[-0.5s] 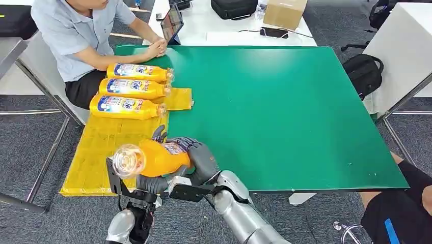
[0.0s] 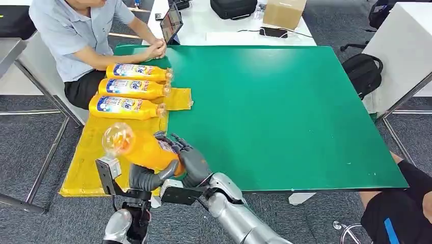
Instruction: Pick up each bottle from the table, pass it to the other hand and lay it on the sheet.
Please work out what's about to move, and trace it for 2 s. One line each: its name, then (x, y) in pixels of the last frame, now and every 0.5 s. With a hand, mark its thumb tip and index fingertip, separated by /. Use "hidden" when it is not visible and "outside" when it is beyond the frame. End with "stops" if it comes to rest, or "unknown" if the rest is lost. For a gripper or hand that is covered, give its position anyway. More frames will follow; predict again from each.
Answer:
orange drink bottle: (144, 150) (142, 139) (140, 129) (138, 122) (141, 130)
left robot hand: (176, 162)/(159, 133) (163, 153)/(148, 127) (150, 144)/(137, 120) (139, 139)/(129, 115) (137, 147)/(135, 118)
right robot hand: (169, 181)/(159, 137) (162, 190)/(151, 147) (155, 199)/(143, 157) (149, 206)/(136, 165) (148, 205)/(136, 165)
human hand on the right: (161, 41)/(159, 49) (161, 40)/(158, 48) (161, 39)/(158, 46) (161, 39)/(159, 44) (160, 39)/(167, 44)

